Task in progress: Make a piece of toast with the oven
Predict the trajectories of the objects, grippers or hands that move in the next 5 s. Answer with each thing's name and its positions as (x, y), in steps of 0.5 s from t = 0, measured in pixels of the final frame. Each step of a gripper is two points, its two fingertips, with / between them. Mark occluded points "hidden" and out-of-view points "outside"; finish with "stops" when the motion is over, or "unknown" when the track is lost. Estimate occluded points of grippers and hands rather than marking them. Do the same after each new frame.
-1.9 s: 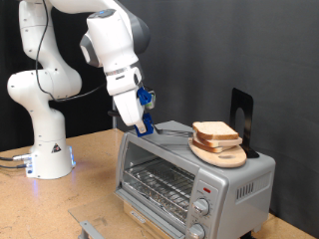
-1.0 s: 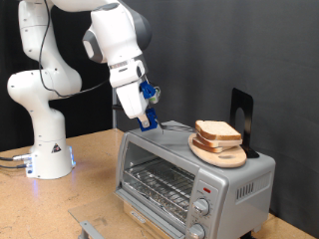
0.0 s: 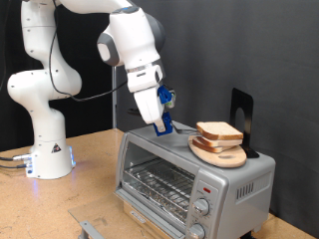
slice of white bread: (219, 130) (221, 129) (222, 128) (221, 129) (223, 130) (225, 133) (227, 129) (214, 118) (197, 117) (171, 116) (144, 117)
spatula with blue grip block: (168, 124) (173, 121) (176, 119) (176, 120) (181, 121) (189, 124) (192, 125) (180, 116) (164, 116) (139, 116) (114, 116)
gripper: (162, 130)/(163, 125) (168, 126)/(169, 121) (170, 125)/(171, 120) (167, 126)/(169, 120) (173, 127)/(175, 120) (182, 130)/(183, 124) (186, 131)/(188, 126) (174, 122)/(176, 116) (163, 123)/(165, 117) (130, 123)/(134, 116) (100, 123)/(104, 117)

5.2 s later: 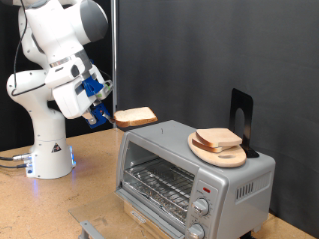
slice of white bread: (135, 117) (126, 140) (117, 164) (111, 183) (122, 178) (139, 175) (153, 174) (153, 171) (150, 173) (159, 173) (171, 172)
spatula with blue grip block: (105, 117) (96, 137) (87, 159) (81, 176) (91, 173) (110, 169) (126, 166) (129, 162) (123, 163) (123, 161) (125, 160)
gripper: (94, 122)/(99, 116) (86, 143)/(92, 136) (75, 172)/(81, 164) (70, 183)/(77, 175) (81, 180)/(86, 171) (101, 175)/(103, 168) (120, 173)/(120, 166) (122, 168)/(121, 160) (113, 169)/(113, 161) (112, 166)/(112, 158) (117, 165)/(117, 157)

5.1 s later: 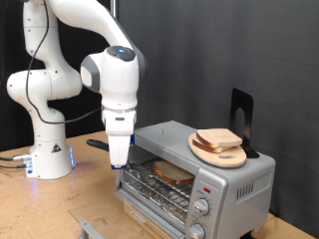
spatula with blue grip block: (125, 159) (109, 159) (99, 153) (97, 139) (96, 125) (120, 117) (144, 110) (166, 105) (174, 117) (174, 123) (173, 124)
gripper: (117, 164)/(117, 157) (105, 166)/(105, 158) (89, 164)/(91, 156) (88, 159)/(89, 151) (88, 133)/(89, 125) (102, 125)/(103, 117) (137, 116)/(137, 109) (162, 109)/(161, 104) (170, 123)/(168, 118) (171, 129)/(169, 124) (173, 132)/(168, 123)

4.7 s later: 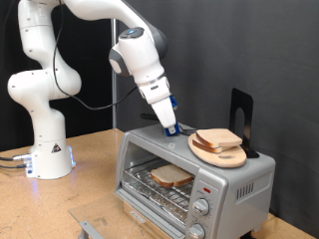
gripper: (171, 130)/(169, 123) (173, 131)/(168, 122) (171, 119)/(167, 109) (164, 115)/(159, 104) (138, 109)/(131, 96) (129, 105)/(123, 86) (121, 103)/(119, 80) (108, 113)/(114, 85) (101, 118)/(109, 90) (84, 131)/(97, 103) (69, 140)/(83, 111)

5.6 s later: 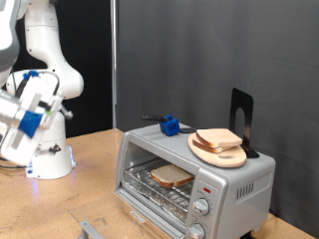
glass oven door with handle: (121, 224) (121, 224) (121, 224) (121, 224) (121, 223) (124, 213) (130, 199) (144, 187) (156, 182) stops
gripper: (56, 151)/(70, 122) (41, 184)/(58, 156) (34, 209)/(53, 183) (55, 218)/(71, 192) (76, 215)/(90, 190) (85, 201)/(95, 174) (95, 174)/(100, 145) (112, 156)/(117, 127) (121, 145)/(127, 117) (102, 144)/(110, 117) (94, 134)/(98, 105)

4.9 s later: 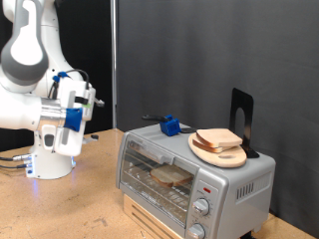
gripper: (97, 136)/(103, 108) (88, 144)/(94, 114) (92, 152)/(99, 120) (101, 160)/(107, 127) (113, 168)/(118, 134) (124, 183)/(128, 147) (135, 205)/(140, 167) (134, 220)/(139, 183) outside/(147, 211) outside/(149, 215) outside/(155, 219)

